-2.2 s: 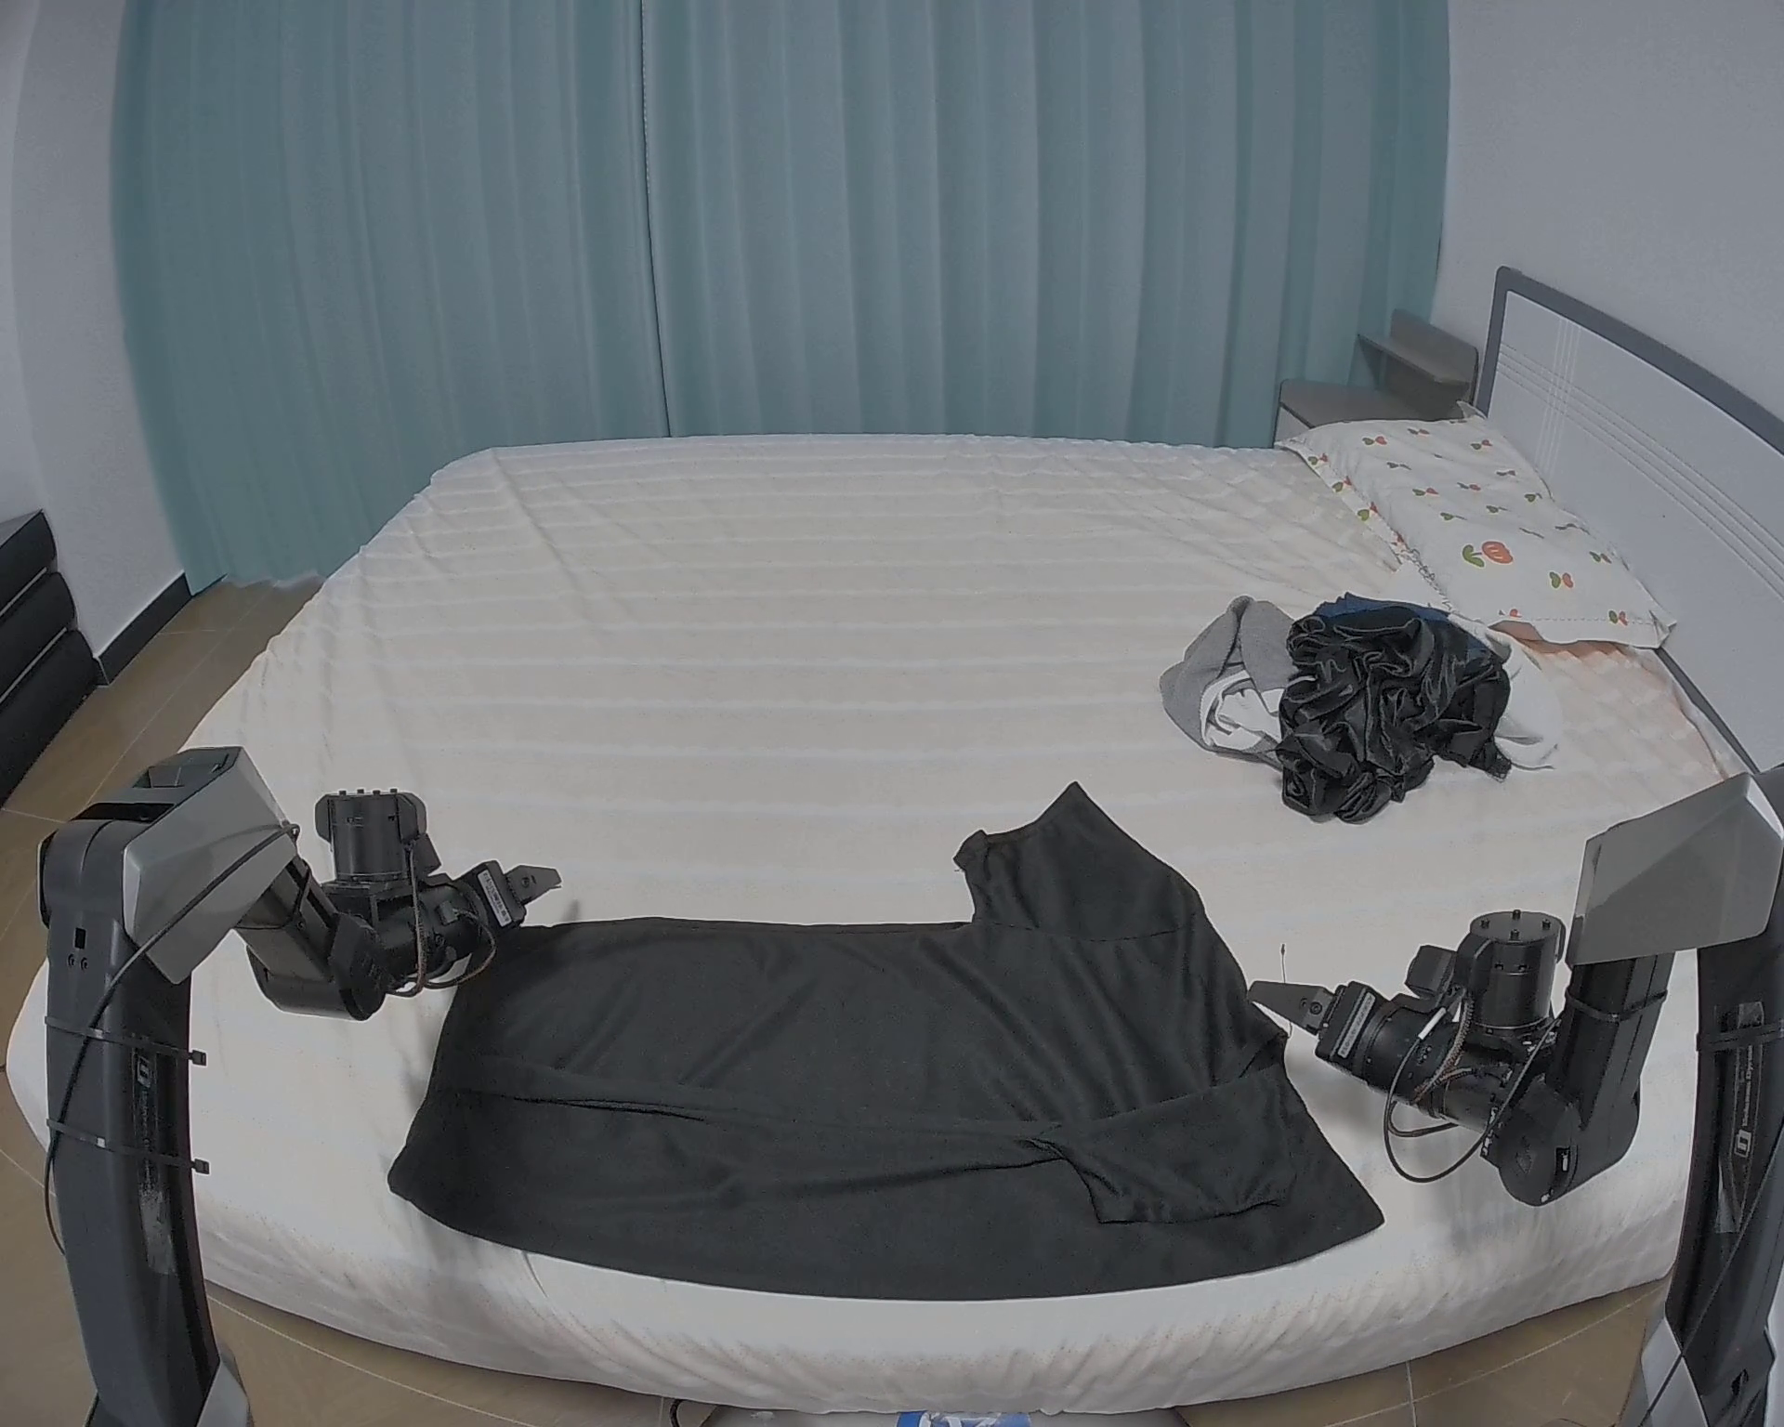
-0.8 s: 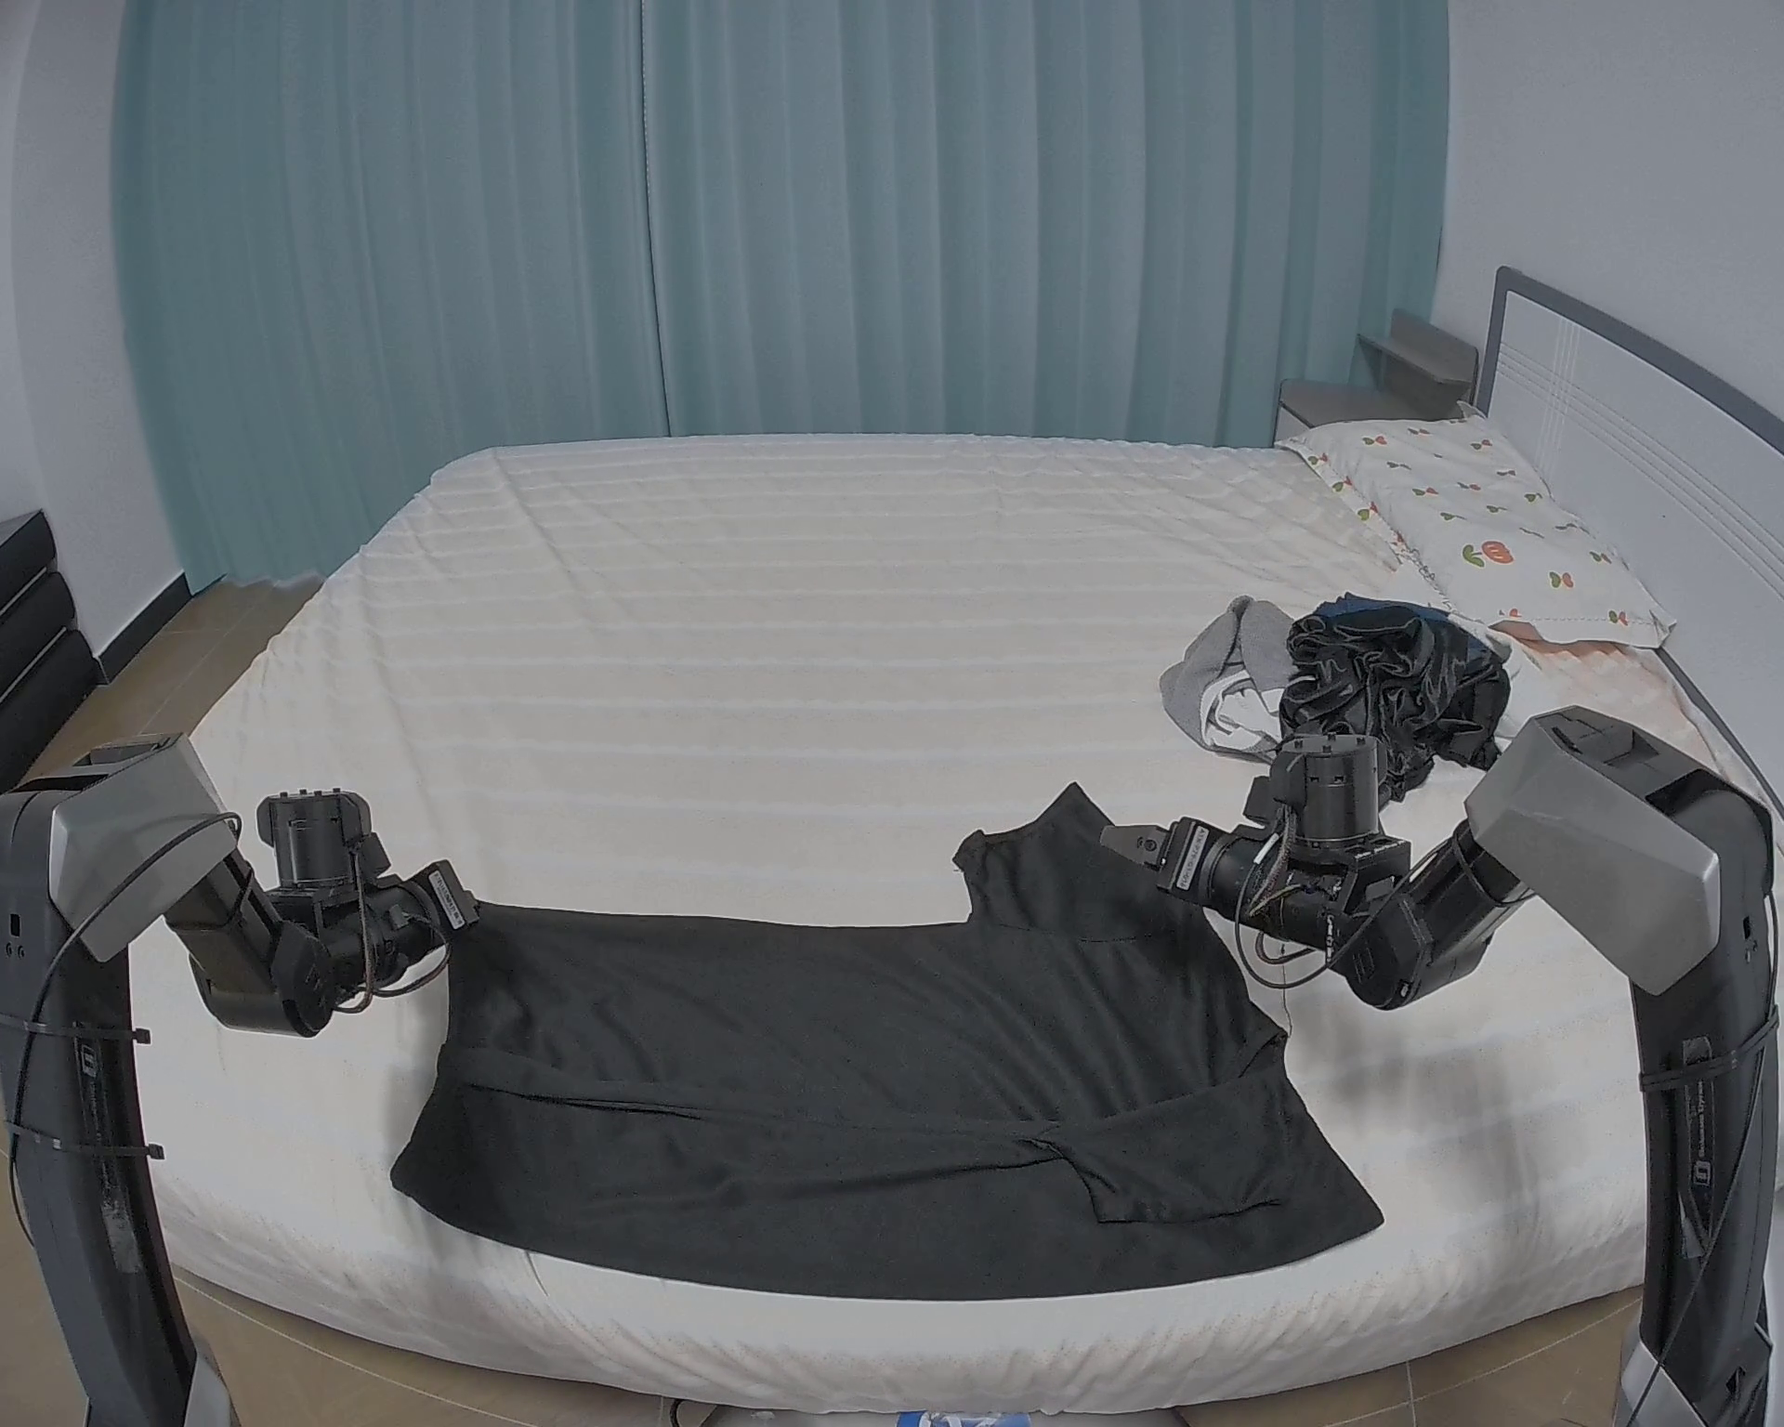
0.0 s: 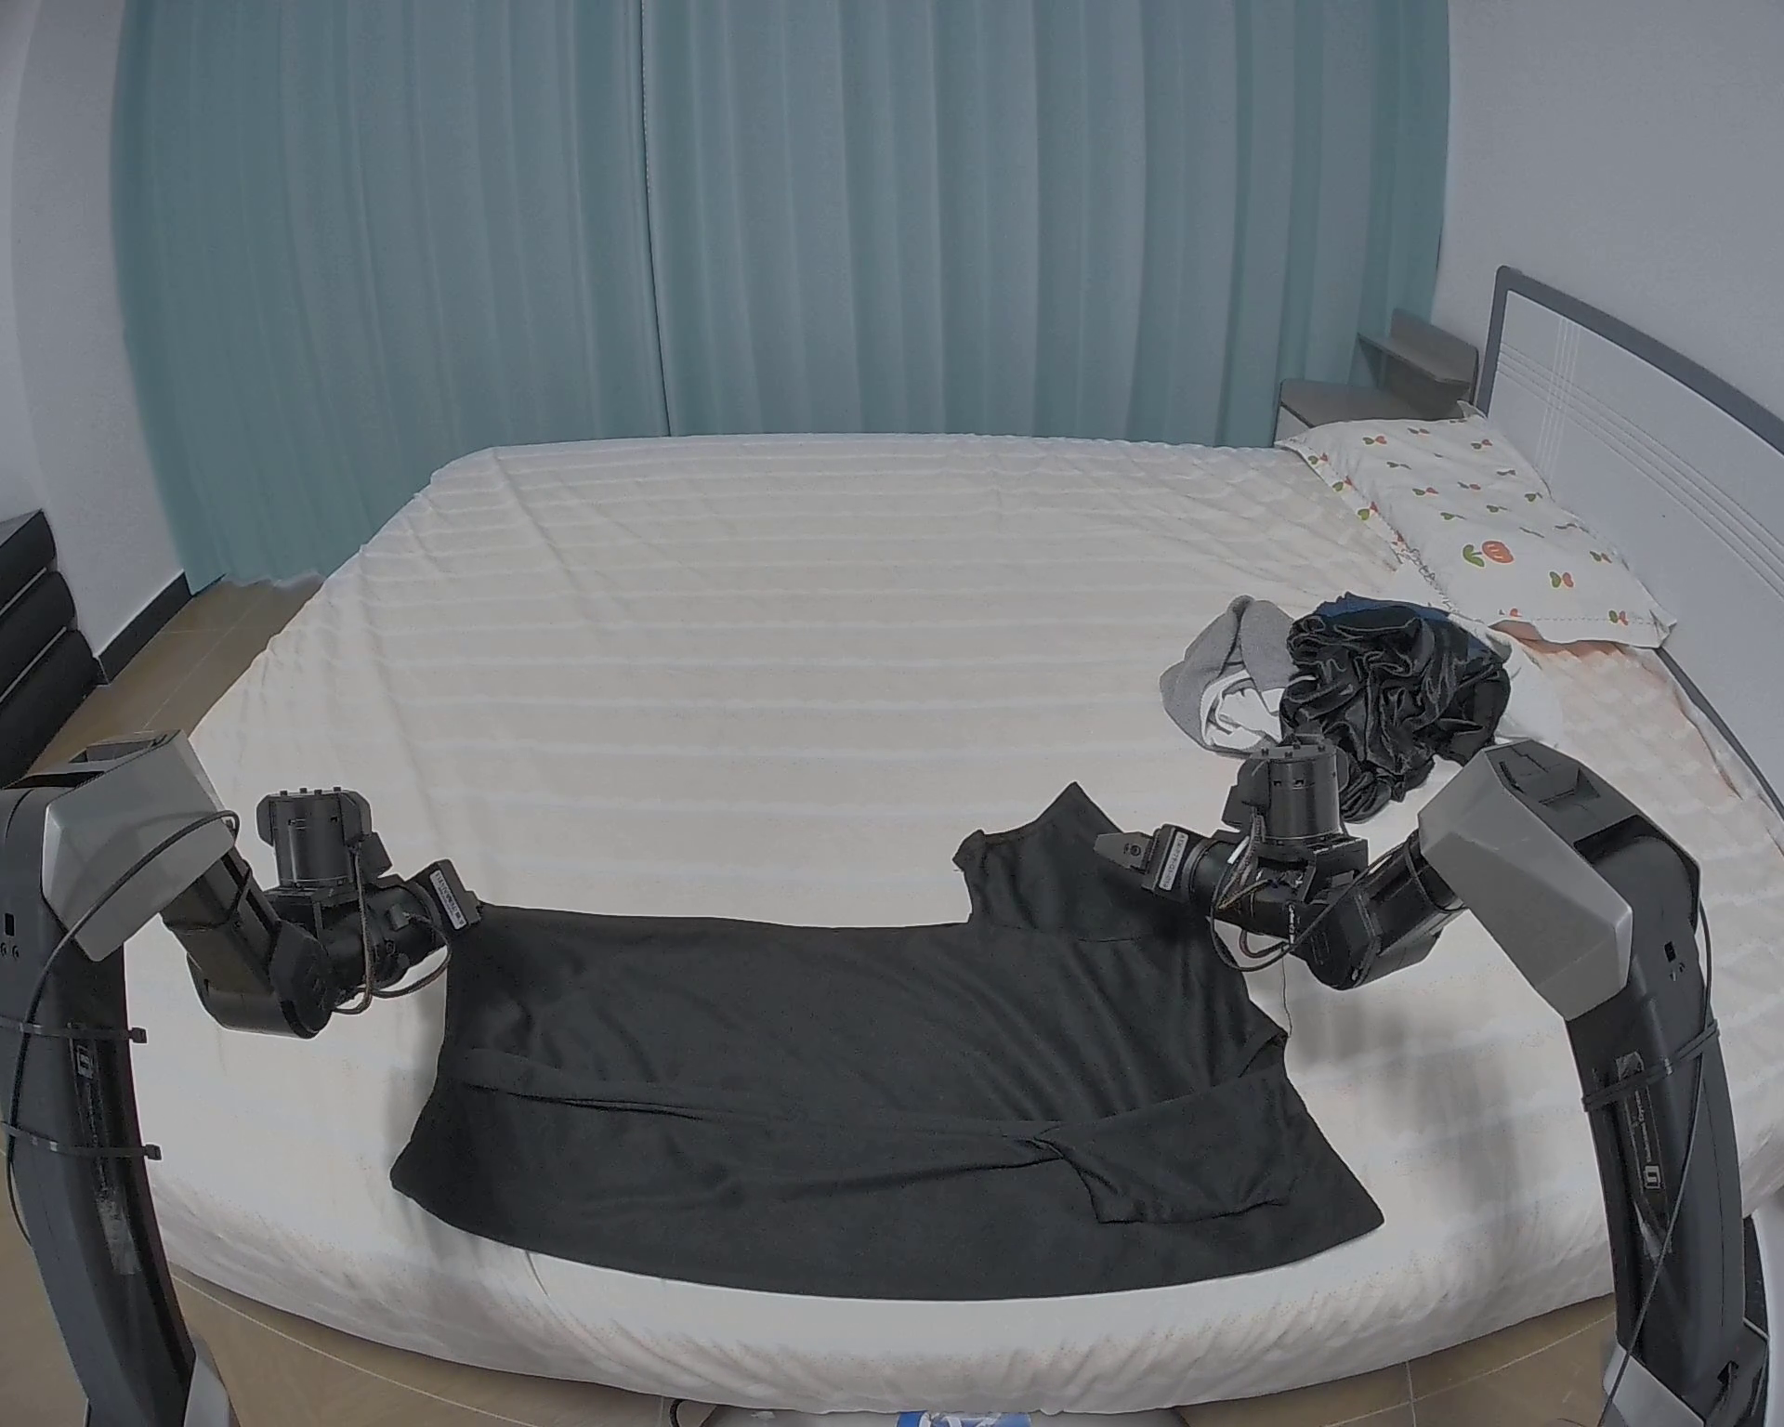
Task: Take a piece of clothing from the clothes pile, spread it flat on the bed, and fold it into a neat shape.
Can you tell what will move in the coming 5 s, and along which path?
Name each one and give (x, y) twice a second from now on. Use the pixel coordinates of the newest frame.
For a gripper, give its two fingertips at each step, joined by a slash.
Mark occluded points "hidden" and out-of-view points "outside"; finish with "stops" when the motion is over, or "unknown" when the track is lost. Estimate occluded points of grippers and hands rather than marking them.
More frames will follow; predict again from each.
black short-sleeved garment: (892, 1084) (892, 1084) (890, 1078) (888, 1074) (880, 1082) (880, 1114) (885, 1142) stops
robot's left gripper: (470, 902)/(475, 899) (466, 897)/(471, 895) (459, 888)/(464, 885) (457, 889)/(461, 886) (433, 899)/(437, 896) (426, 943)/(431, 941) (428, 1031)/(434, 1030) (439, 1102)/(455, 1100) (376, 1086)/(461, 1062) (348, 1033)/(423, 988) (428, 1074)/(501, 1020)
robot's right gripper: (1110, 833)/(1195, 865) (1166, 863)/(1171, 865) (1211, 802)/(1216, 804) (1219, 831)/(1223, 833) (1234, 852)/(1238, 854) (1266, 928)/(1271, 930) (1285, 1041)/(1289, 1043) (1280, 1090)/(1294, 1094) (1266, 1035)/(1344, 1064) (1280, 961)/(1345, 1013) (1263, 958)/(1313, 1027)

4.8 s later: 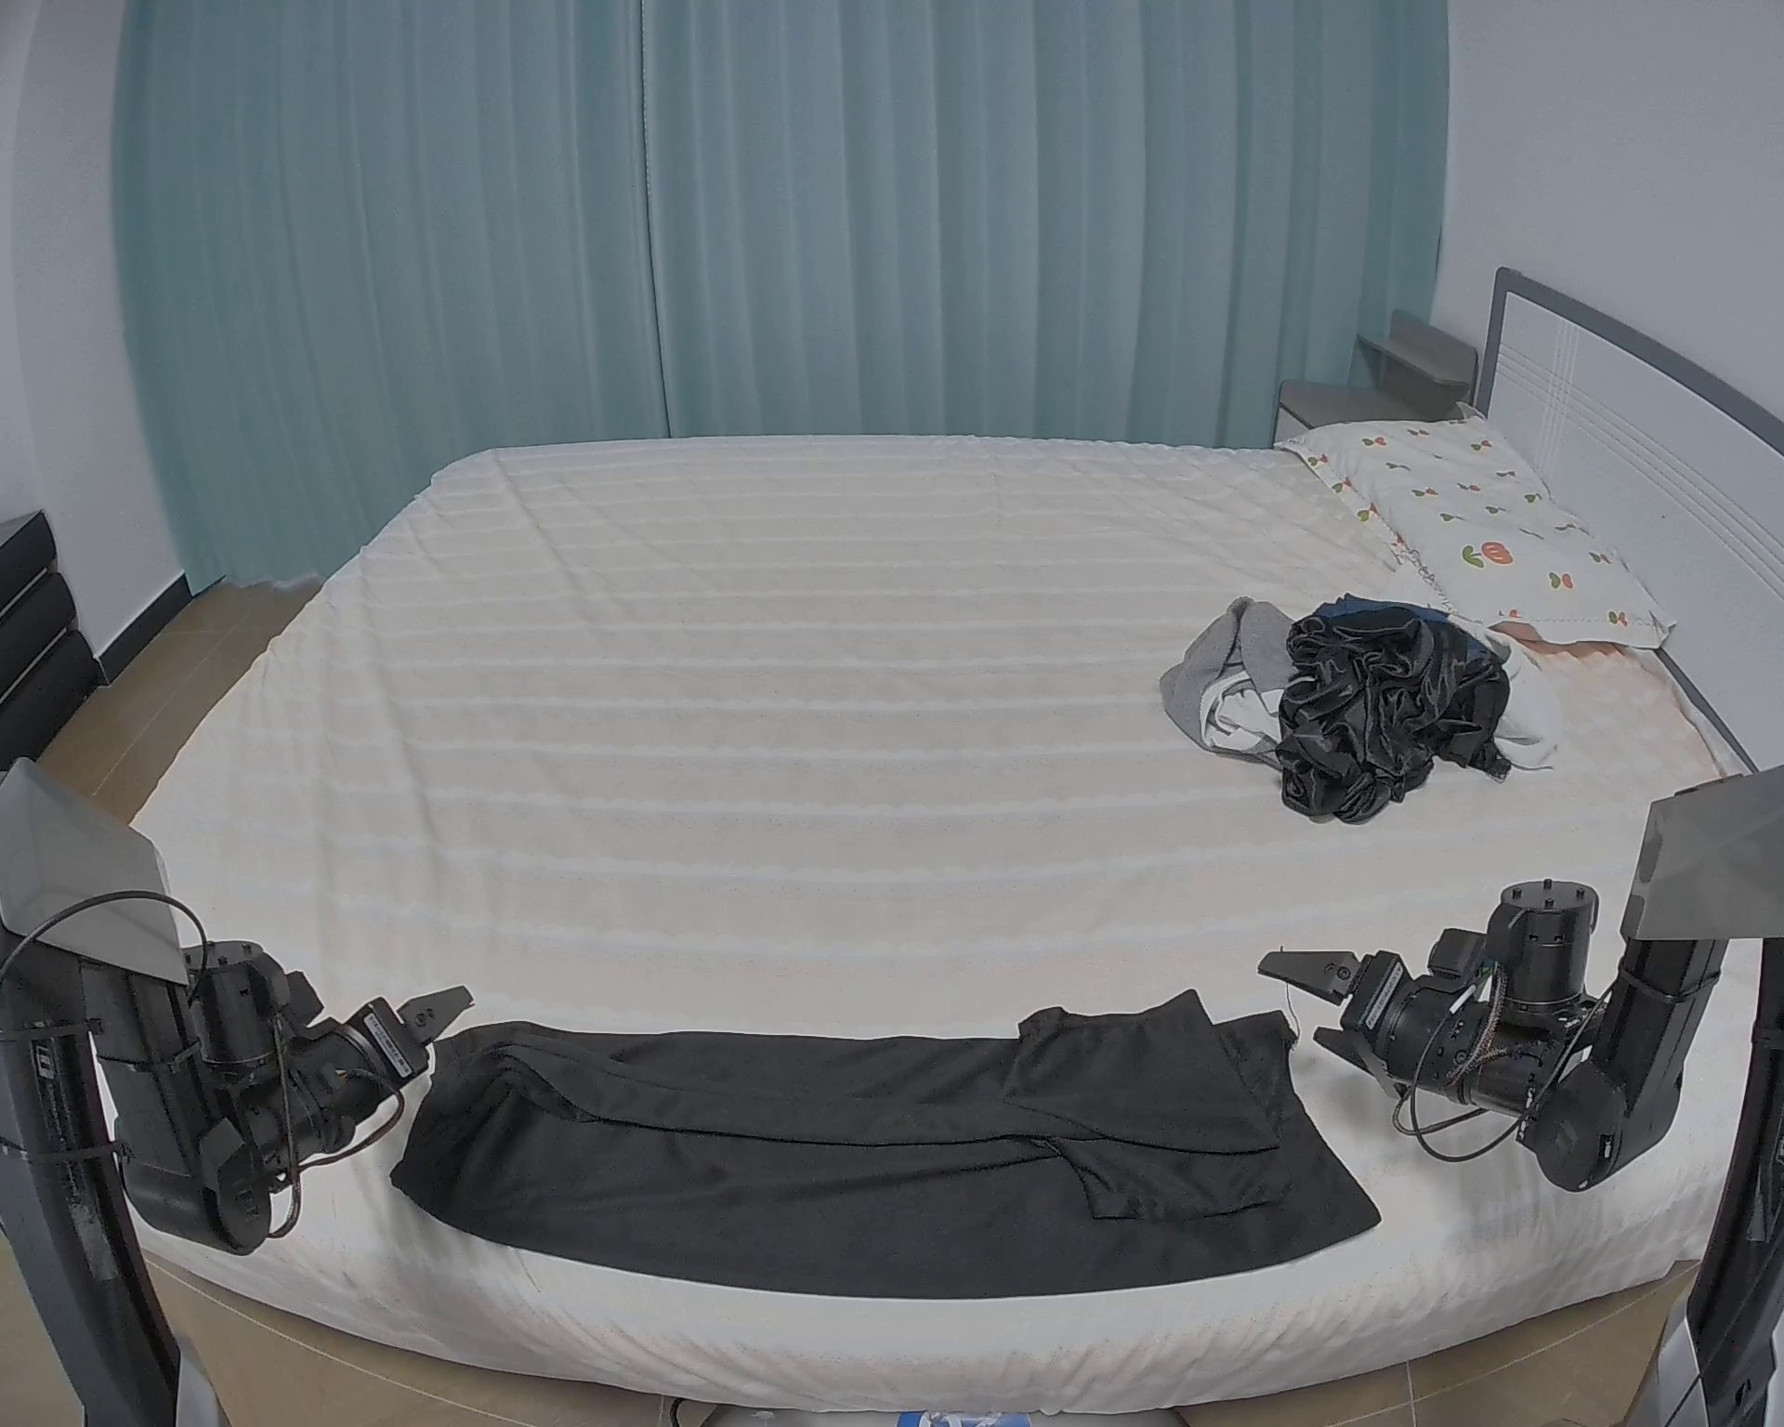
robot's left gripper: (406, 1055)/(476, 1000) (444, 1069)/(459, 1057) (406, 1045)/(410, 1042) (409, 1059)/(467, 994) (437, 1051)/(494, 995) (426, 1017)/(429, 1014) (398, 979)/(401, 976) (411, 1039)/(461, 976) (431, 1056)/(492, 1003) (435, 1057)/(474, 1024) (420, 1023)/(423, 1019)
robot's right gripper: (1268, 954)/(1319, 1025) (1260, 973)/(1311, 1041) (1263, 985)/(1313, 1052) stops

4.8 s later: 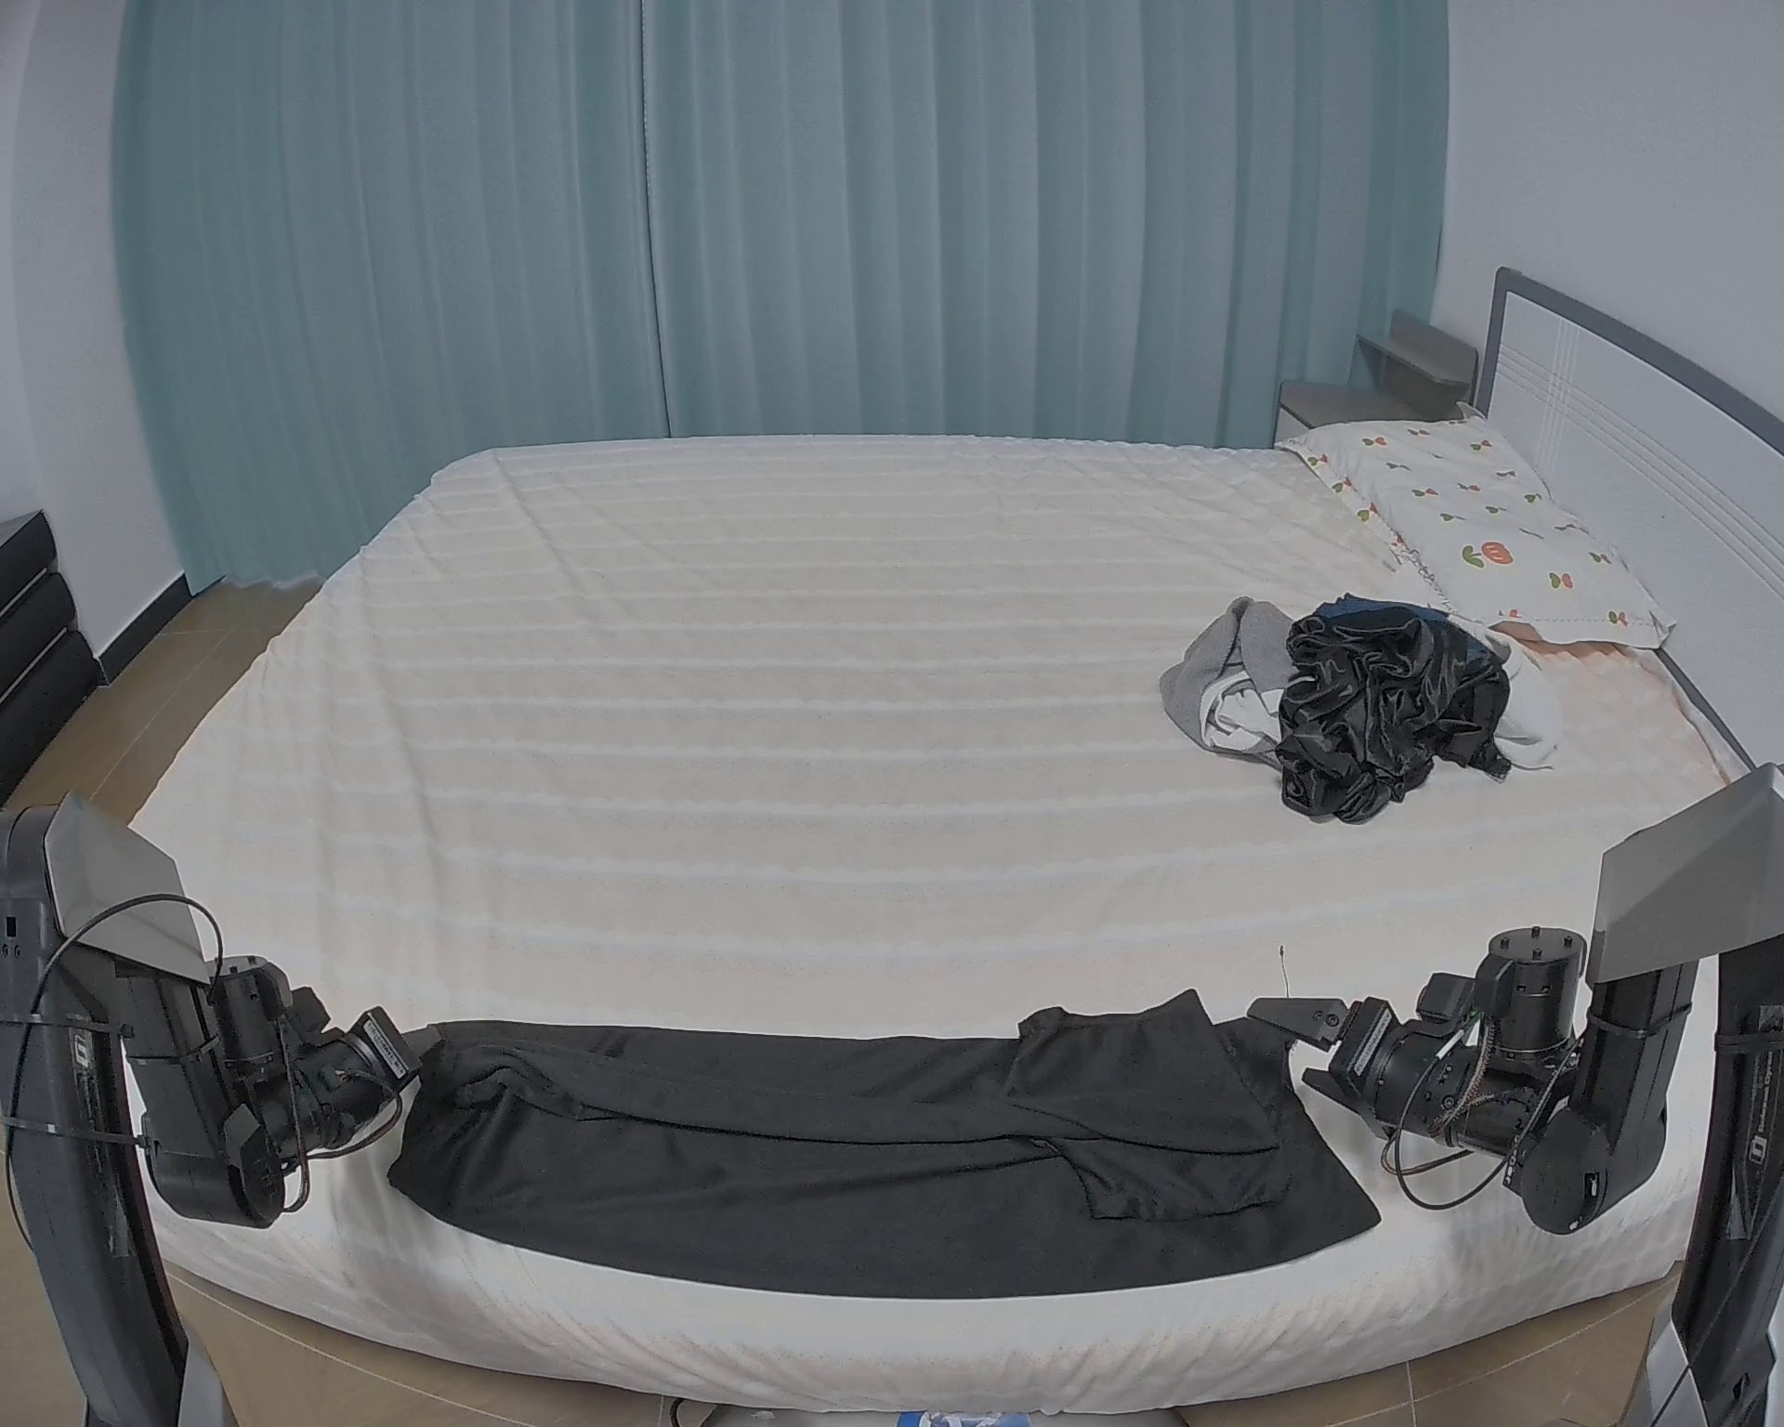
black short-sleeved garment: (881, 1154) (876, 1152) (873, 1151) (877, 1153) (880, 1152) (883, 1149) (884, 1148) (886, 1116) stops
robot's left gripper: (430, 1034)/(433, 1031) (411, 988)/(414, 985) (410, 987)/(416, 978) (392, 1024)/(446, 963) (394, 1031)/(448, 970) (394, 1047)/(447, 984) (387, 1097)/(438, 1034) (386, 1104)/(444, 1051) (405, 1101)/(458, 1060) (403, 1122)/(407, 1120) (372, 1118)/(377, 1116)
robot's right gripper: (1258, 999)/(1309, 1064) (1258, 997)/(1309, 1063) (1254, 997)/(1305, 1062) (1235, 980)/(1287, 1040) (1274, 1004)/(1278, 1007) (1261, 967)/(1312, 1020) (1288, 972)/(1339, 1040) stops

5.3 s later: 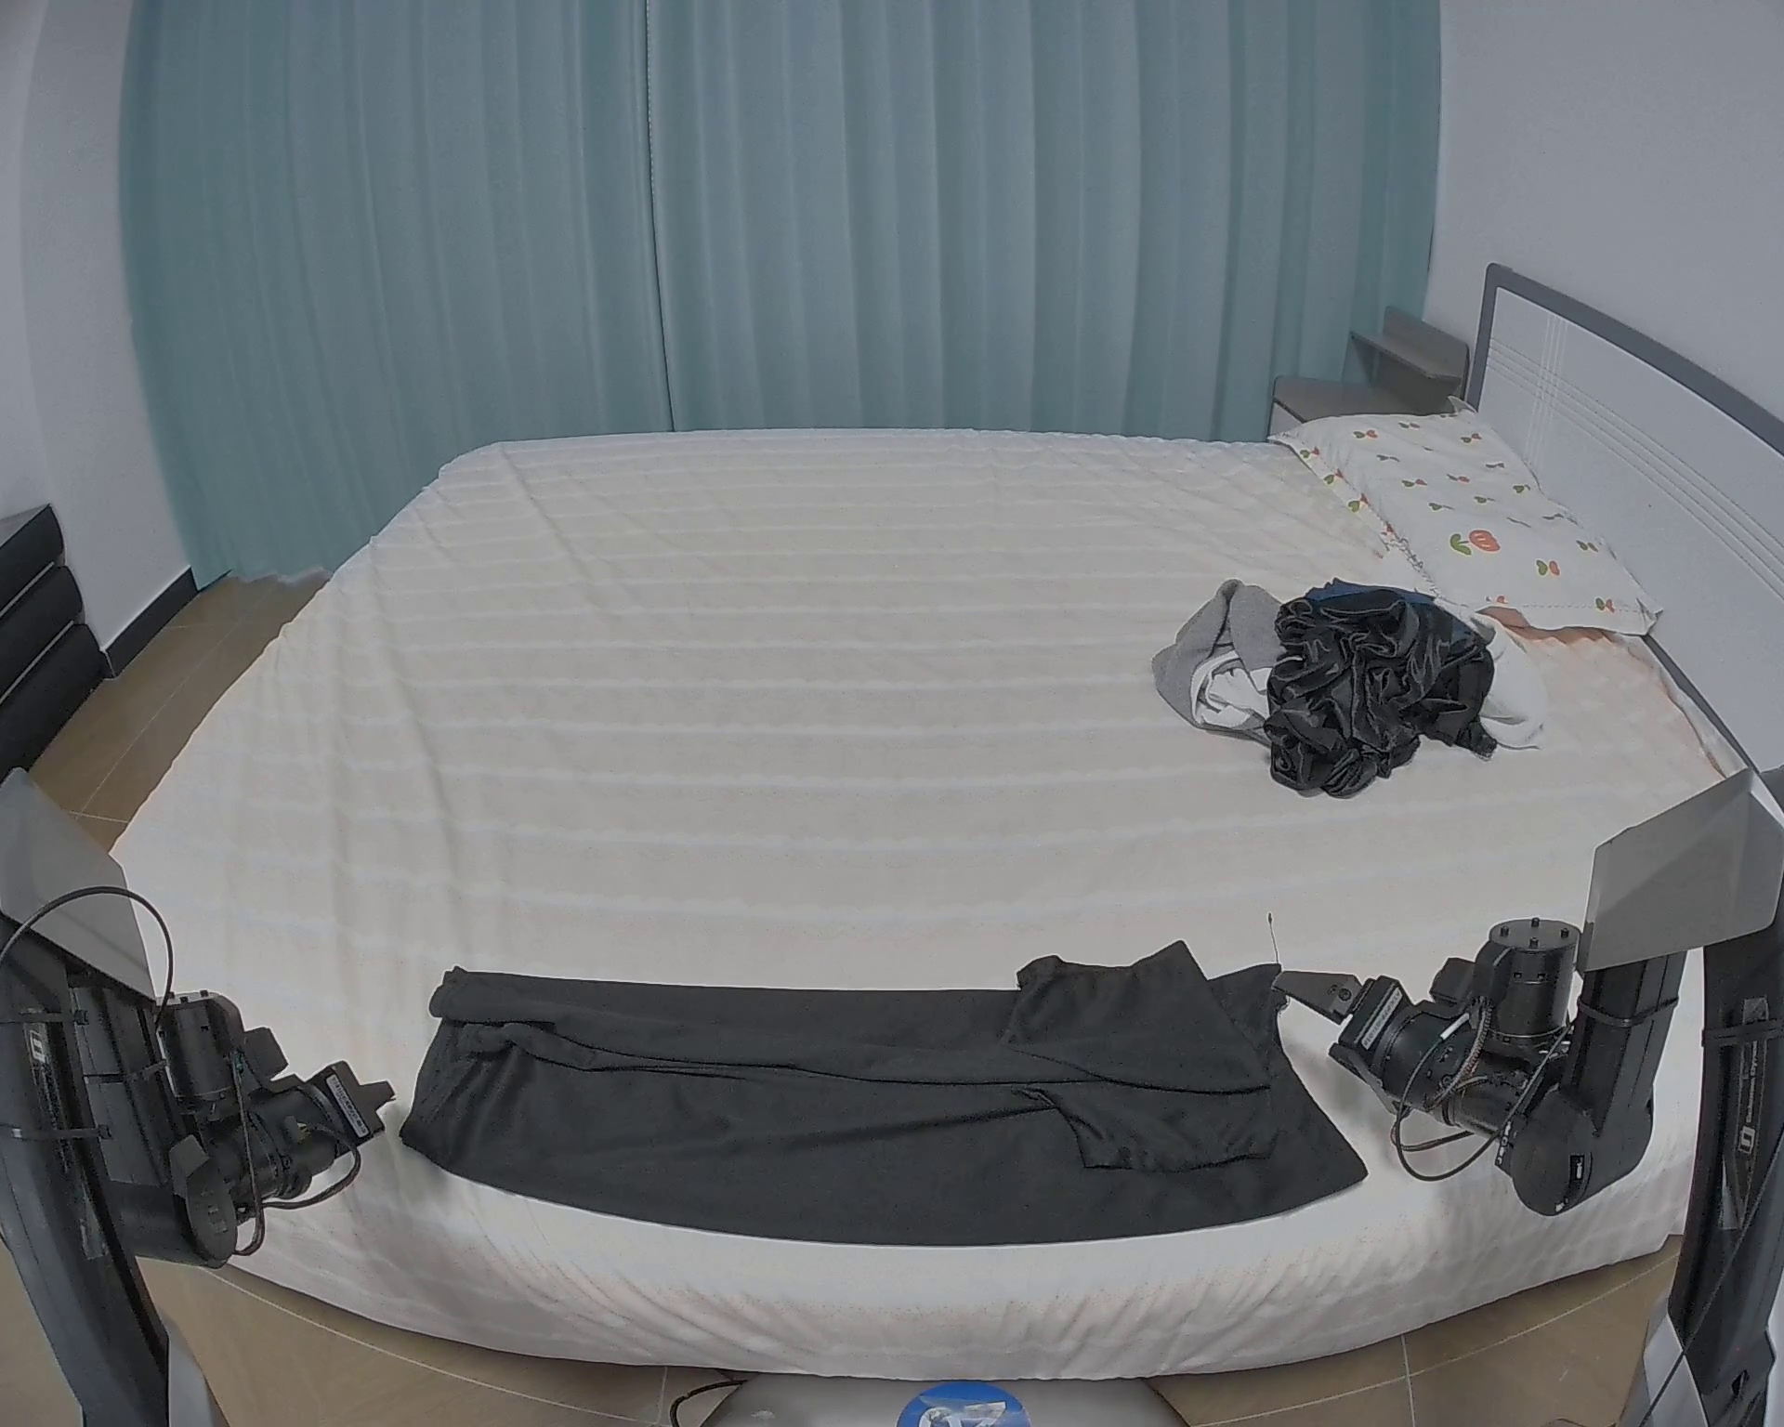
robot's left gripper: (384, 1090)/(399, 1080) (410, 1077)/(473, 1033) (443, 1067)/(447, 1065) (407, 1079)/(411, 1076) (391, 1094)/(407, 1084) (359, 1062)/(414, 994) (398, 1023)/(459, 934) (420, 1022)/(483, 935) (430, 1018)/(463, 975) (433, 985)/(437, 980) (434, 987)/(438, 981)
robot's right gripper: (1284, 971)/(1336, 1039) (1278, 974)/(1330, 1042) (1277, 975)/(1329, 1043) (1278, 975)/(1330, 1042) (1279, 975)/(1331, 1042) (1279, 974)/(1331, 1041) (1269, 982)/(1322, 1048) (1261, 989)/(1316, 1054) (1267, 963)/(1323, 1031) (1177, 970)/(1243, 1037) (1165, 1008)/(1231, 1080)

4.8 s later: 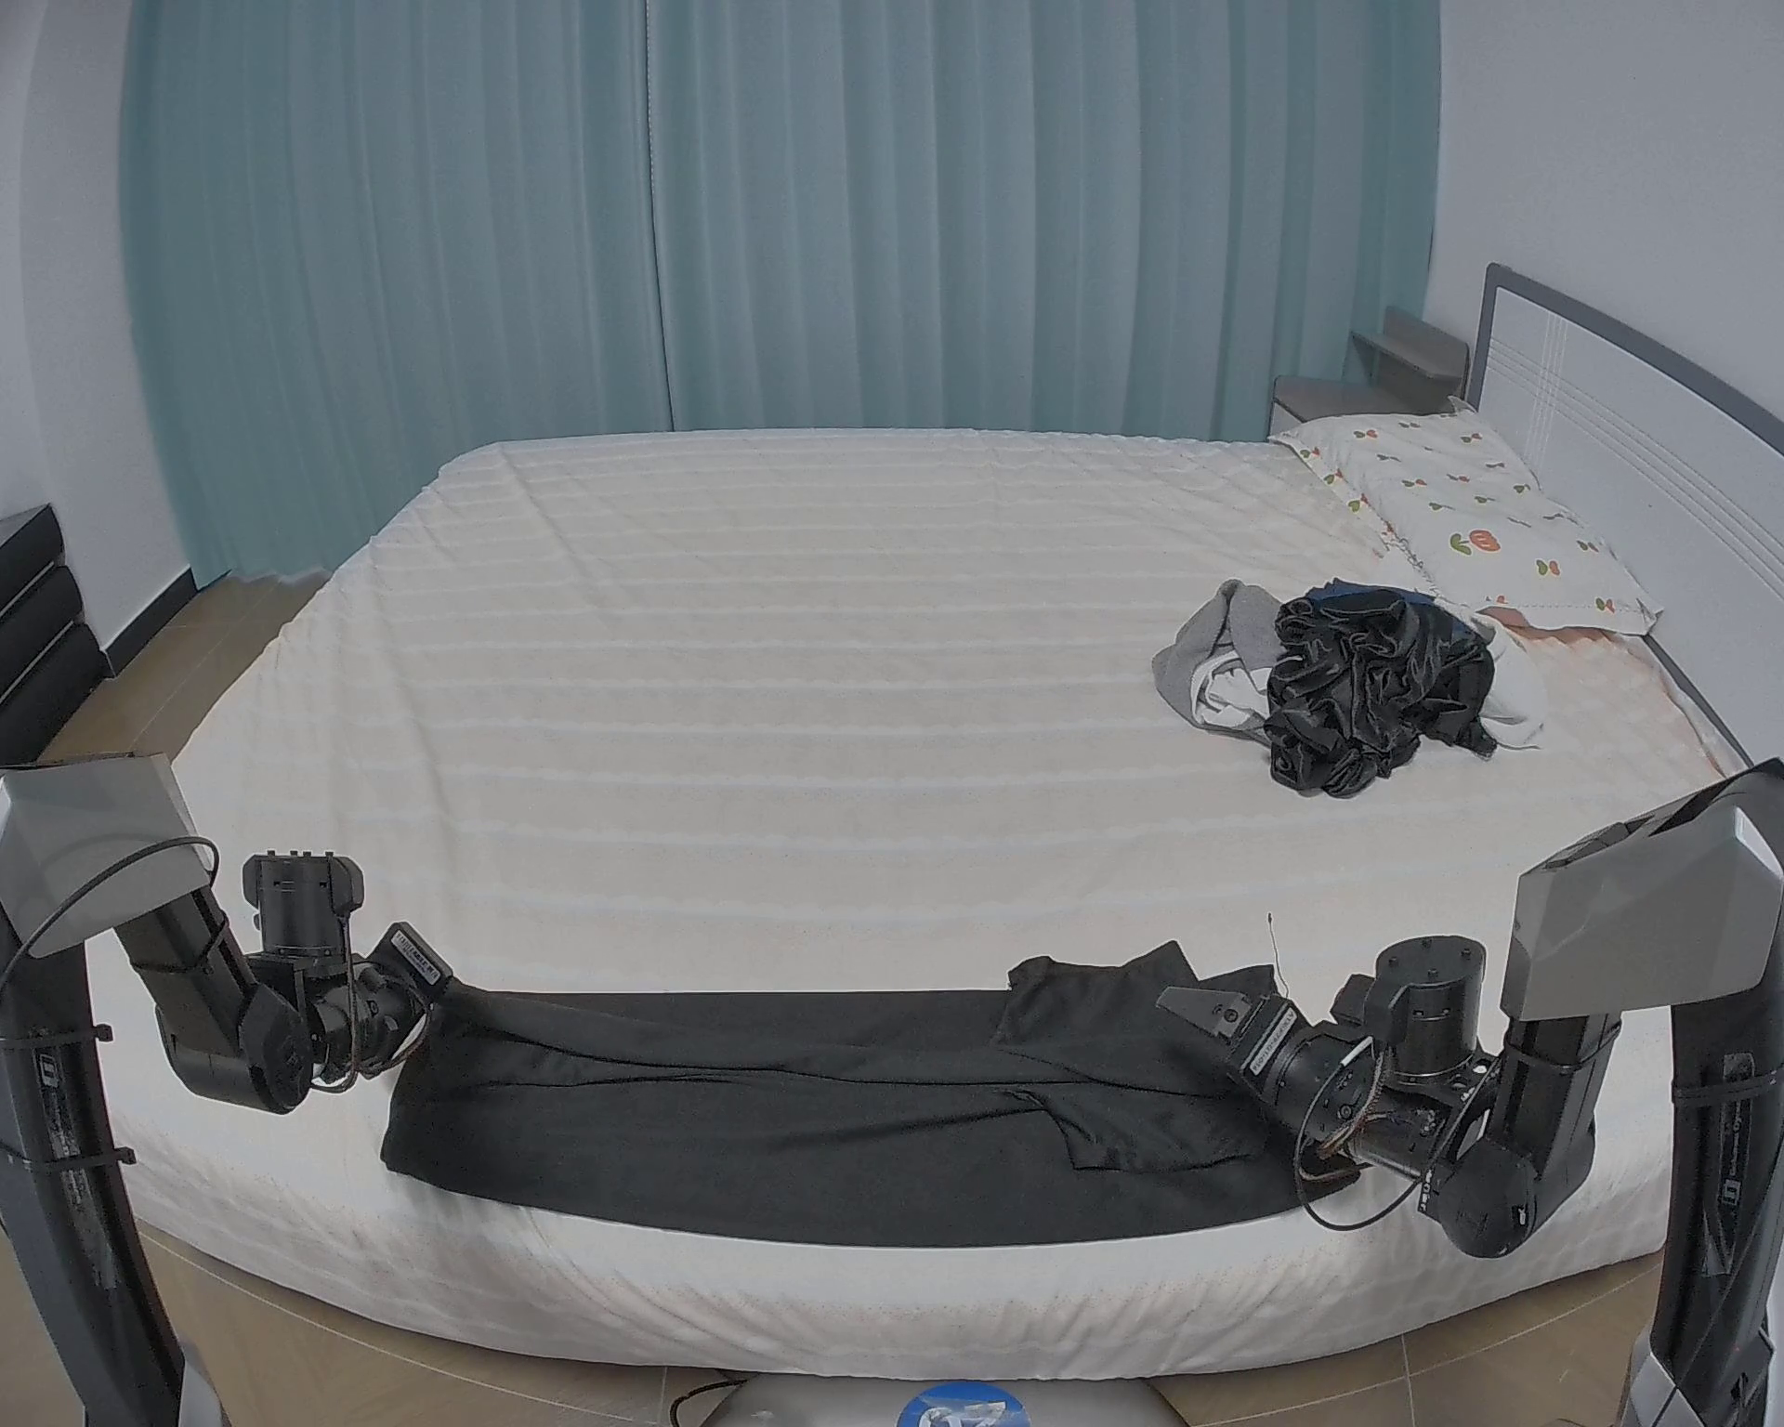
robot's left gripper: (433, 986)/(437, 980) (434, 987)/(438, 981) (434, 987)/(438, 981) (432, 975)/(436, 970) (428, 964)/(432, 959) (414, 902)/(417, 897) (416, 916)/(420, 911) (423, 990)/(428, 987) (428, 1037)/(435, 1033) (367, 1063)/(460, 1018) (391, 1035)/(478, 996)
robot's right gripper: (1170, 993)/(1234, 1064) (1160, 1023)/(1229, 1094) (1161, 1018)/(1233, 1089) (1201, 1046)/(1205, 1050) (1213, 1011)/(1217, 1016) (1247, 905)/(1250, 910) (1254, 932)/(1257, 936) (1252, 1020)/(1256, 1023) (1246, 1066)/(1250, 1069) (1214, 1023)/(1294, 1079) (1243, 980)/(1308, 1050)

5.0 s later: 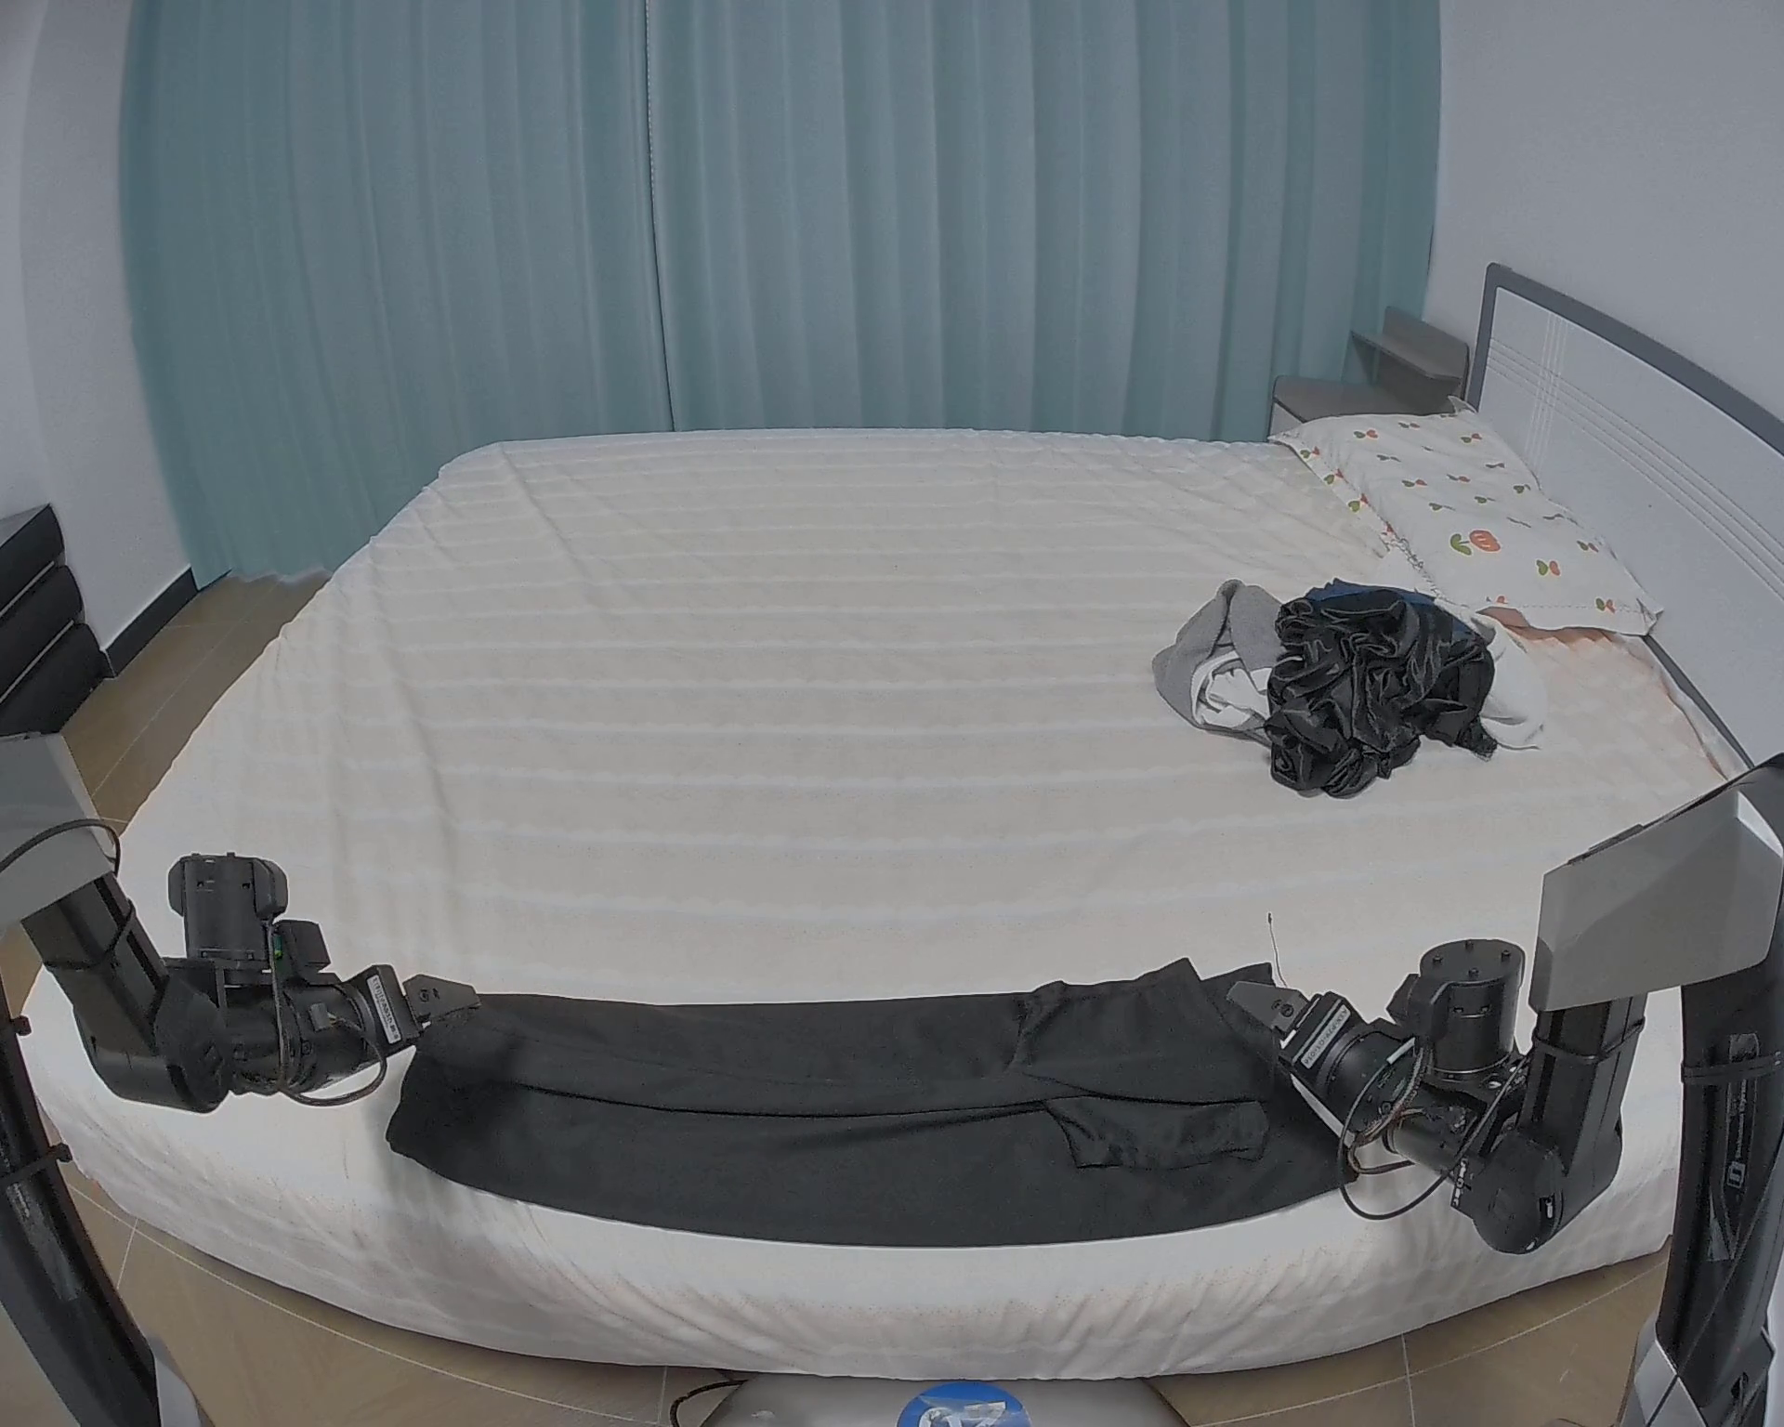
black short-sleeved garment: (878, 1112) (878, 1112) (878, 1112) (866, 1111) (854, 1110) (841, 1108) (825, 1103) (808, 1098) (814, 1102) stops
robot's left gripper: (391, 1035)/(478, 996) (406, 1028)/(493, 1023) (424, 1054)/(495, 1049) (452, 1045)/(458, 1044) (417, 1022)/(422, 1021) (388, 1007)/(394, 1006) (364, 993)/(369, 991) (362, 998)/(367, 996) (383, 1032)/(427, 1018) (388, 1043)/(463, 1026) (390, 1027)/(395, 1026)

